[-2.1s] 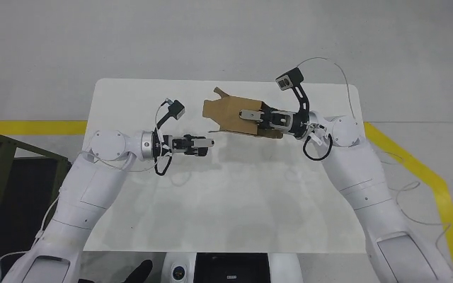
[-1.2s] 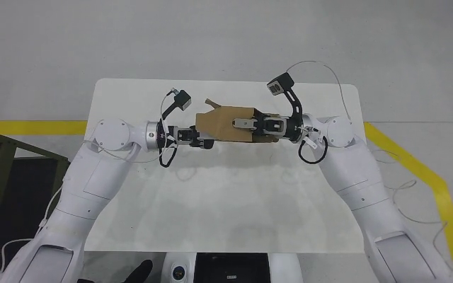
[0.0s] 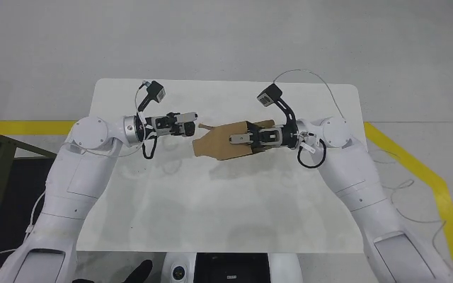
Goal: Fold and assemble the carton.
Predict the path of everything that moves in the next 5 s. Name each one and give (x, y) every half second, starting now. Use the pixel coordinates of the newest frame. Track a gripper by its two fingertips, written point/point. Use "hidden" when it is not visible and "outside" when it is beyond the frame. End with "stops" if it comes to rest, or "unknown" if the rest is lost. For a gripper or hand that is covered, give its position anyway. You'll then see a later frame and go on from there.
brown cardboard carton: (233, 140) (231, 137) (229, 136) (227, 137) (231, 134) (237, 129) (238, 127) (238, 128) (234, 131) stops
robot's left gripper: (194, 126)/(195, 115) (201, 137)/(202, 129) (207, 139)/(210, 131) (207, 139)/(210, 131) (207, 139)/(210, 131) (199, 129)/(196, 115) (200, 133)/(206, 126) (200, 139)/(207, 130) (203, 140)/(211, 133) (206, 142)/(213, 134) (209, 141)/(216, 134)
robot's right gripper: (229, 139)/(229, 139) (230, 132)/(229, 132) (225, 134)/(225, 134) (224, 136)/(223, 136) (224, 136)/(223, 136) (236, 124)/(236, 124) (233, 126)/(233, 126) (230, 126)/(230, 126) (223, 131)/(223, 131) stops

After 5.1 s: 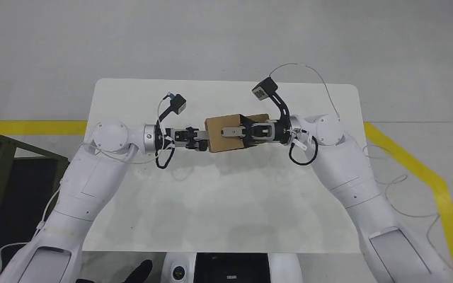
brown cardboard carton: (231, 132) (239, 140) (238, 152) (238, 155) (238, 155) (239, 155) (240, 155) (240, 155) (239, 154) (236, 161) (235, 163)
robot's left gripper: (208, 141)/(215, 134) (197, 138)/(204, 134) (187, 127)/(197, 145) (198, 121)/(206, 163) (201, 121)/(209, 166) (208, 133)/(212, 179) (214, 136)/(220, 179) (219, 137)/(226, 179) (221, 136)/(228, 178) (223, 139)/(228, 181) (221, 140)/(225, 182)
robot's right gripper: (221, 132)/(221, 132) (228, 137)/(228, 137) (226, 148)/(226, 148) (232, 142)/(235, 153) (244, 141)/(242, 151) (254, 151)/(250, 154) (250, 159)/(251, 159) (257, 170)/(258, 170) (252, 163)/(252, 163) (238, 164)/(238, 164) (237, 165)/(237, 166)

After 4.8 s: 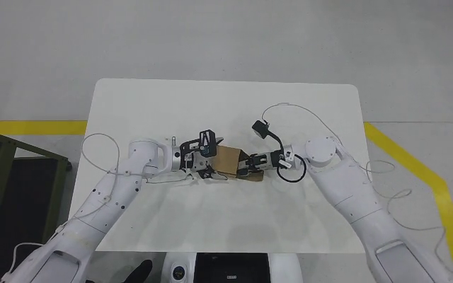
robot's right gripper: (234, 167)/(234, 167) (249, 163)/(249, 163) (243, 161)/(243, 161) (231, 166)/(231, 166) (235, 163)/(235, 163) (261, 163)/(261, 163) (260, 169)/(267, 173) (249, 168)/(255, 173) (238, 165)/(242, 169) stops

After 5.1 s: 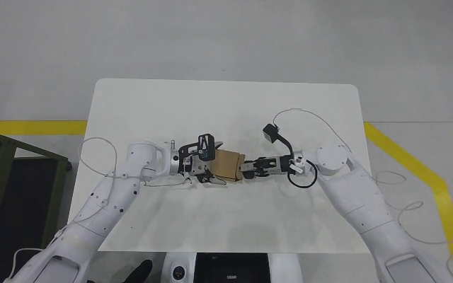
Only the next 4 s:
robot's left gripper: (222, 144)/(224, 186) (222, 144)/(225, 186) (222, 144)/(225, 187) (222, 144)/(225, 187) (222, 144)/(225, 186) (222, 144)/(225, 187) (222, 144)/(225, 187) (222, 144)/(225, 186) (210, 125)/(217, 171)
robot's right gripper: (239, 168)/(241, 170) (241, 169)/(243, 171) (240, 169)/(242, 170) (236, 168)/(238, 170) (235, 166)/(239, 169) (243, 170)/(243, 170) (237, 171)/(237, 171) (236, 172)/(236, 172) (248, 154)/(252, 156)

